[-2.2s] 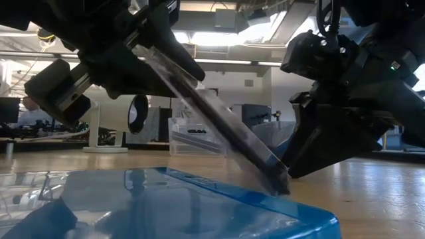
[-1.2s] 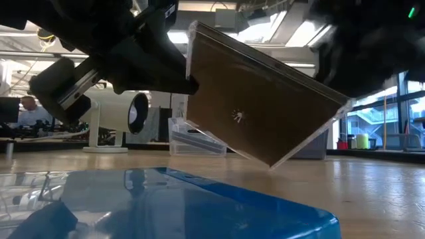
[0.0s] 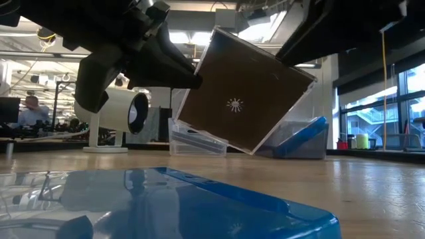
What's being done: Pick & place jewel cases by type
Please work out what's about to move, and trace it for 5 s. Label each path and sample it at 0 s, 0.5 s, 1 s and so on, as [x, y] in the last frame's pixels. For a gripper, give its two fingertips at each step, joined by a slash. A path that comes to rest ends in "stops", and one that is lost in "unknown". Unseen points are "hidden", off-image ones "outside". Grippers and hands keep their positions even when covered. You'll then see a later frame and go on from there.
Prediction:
black CD jewel case: [244, 91] [244, 91] [241, 95] [243, 92] [225, 79] [208, 89] [195, 105] [196, 116] [197, 127] [199, 136] [199, 136]
robot's left gripper: [202, 81]/[201, 83] [202, 81]/[201, 83] [202, 81]/[200, 85] [180, 59]/[178, 70] [170, 106]/[166, 108] [170, 108]/[165, 110] [170, 109]/[165, 111] [170, 109]/[165, 111] [170, 109]/[165, 112] [169, 110]/[164, 112] [170, 101]/[165, 99]
robot's right gripper: [281, 70]/[275, 67] [274, 91]/[270, 86] [272, 89]/[271, 87] [273, 90]/[272, 87] [248, 66]/[249, 63] [213, 73]/[215, 72] [202, 104]/[204, 102] [202, 115]/[205, 111] [197, 117]/[203, 110] [192, 111]/[201, 104] [203, 83]/[188, 85]

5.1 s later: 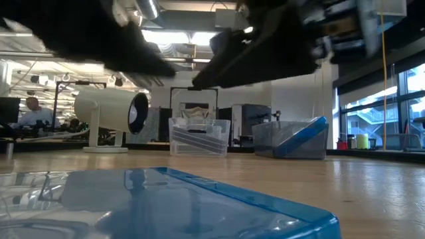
blue Blu-ray case: [147, 209] [148, 210] [149, 210] [145, 200] [131, 184] [127, 175] [146, 171] [181, 166] stops
robot's left gripper: [175, 76]/[167, 71] [188, 6]/outside [186, 6]/outside [187, 16]/[180, 7] [182, 39]/[181, 30] [133, 12]/outside [121, 46]/[104, 38] [116, 103]/[102, 109] [138, 99]/[128, 102] [130, 152]/[118, 166] [136, 156]/[125, 170]
robot's right gripper: [216, 89]/[193, 90] [173, 117]/[155, 113] [156, 207]/[128, 187] [205, 216]/[188, 198] [208, 201]/[200, 188] [213, 200]/[203, 188] [197, 185]/[198, 178] [203, 109]/[201, 117] [201, 108]/[201, 120] [200, 124]/[198, 136] [200, 151]/[199, 164]

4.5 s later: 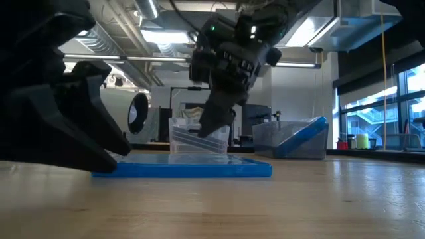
blue Blu-ray case: [181, 166] [181, 166] [192, 163] [198, 159] [193, 143] [184, 117] [175, 95] [170, 89] stops
robot's left gripper: [130, 152]/[118, 166] [136, 156]/[125, 170] [148, 158]/[142, 170] [148, 158]/[142, 170] [142, 148]/[132, 163] [142, 51]/[136, 51] outside outside outside outside outside
robot's right gripper: [200, 124]/[198, 136] [200, 151]/[199, 164] [210, 147]/[207, 166] [210, 149]/[207, 166] [216, 133]/[214, 142] [205, 109]/[204, 112] [195, 97]/[195, 98] [191, 93]/[191, 94] stops

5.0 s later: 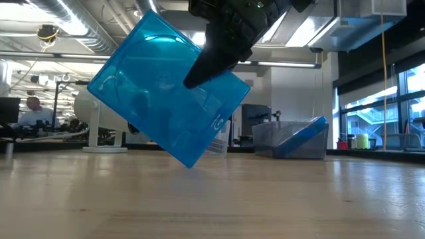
blue Blu-ray case: [168, 88] [168, 88] [163, 89] [160, 90] [160, 93] [181, 80] [233, 61] [301, 37] [322, 8] [273, 0] [273, 0]
robot's left gripper: outside outside [163, 28]/[160, 14] [144, 52]/[141, 43] [142, 40]/[140, 37] [140, 36]/[139, 35] [166, 21]/[166, 19] [209, 26]/[208, 23] [259, 11]/[259, 9] [239, 14]/[239, 12] [239, 11]/[239, 9]
robot's right gripper: [188, 93]/[188, 93] [187, 91]/[187, 92] [182, 95]/[182, 95] [179, 95]/[179, 96] [180, 96]/[180, 97] [193, 100]/[193, 100] [266, 31]/[263, 35] outside/[345, 5] [367, 18]/[360, 23] [331, 22]/[330, 24] [320, 44]/[318, 44]

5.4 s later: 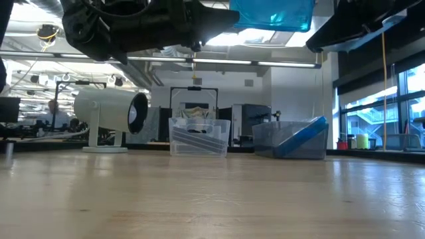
blue Blu-ray case: [272, 0] [273, 3] [276, 4] [277, 3] [278, 5] [278, 7] [282, 23] [289, 48] [292, 87] [295, 109] [298, 126]
robot's left gripper: [239, 18]/[239, 17] [239, 21]/[240, 19] [240, 19]/[240, 18] [240, 22]/[240, 21] [240, 25]/[240, 24] [240, 25]/[240, 23] [229, 67]/[235, 67] [232, 61]/[233, 57] [233, 57]/[234, 52] stops
robot's right gripper: [306, 49]/[308, 50] [306, 58]/[306, 59] [308, 57]/[306, 60] [302, 39]/[300, 44] [303, 38]/[301, 42] [303, 41]/[302, 42] [302, 39]/[302, 41] [315, 62]/[317, 64] [319, 87]/[322, 90] [314, 104]/[318, 108] [319, 110]/[326, 115]

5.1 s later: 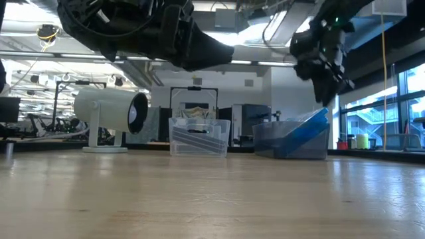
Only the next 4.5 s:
robot's left gripper: [233, 59]/[234, 53] [208, 27]/[202, 9] [153, 41]/[143, 25] [134, 52]/[123, 37] [120, 50]/[110, 36] [116, 60]/[107, 48] stops
robot's right gripper: [319, 106]/[325, 110] [299, 49]/[300, 55] [308, 58]/[306, 64] [321, 70]/[317, 76] [330, 66]/[326, 72] [327, 66]/[324, 71] [325, 72]/[323, 77] stops

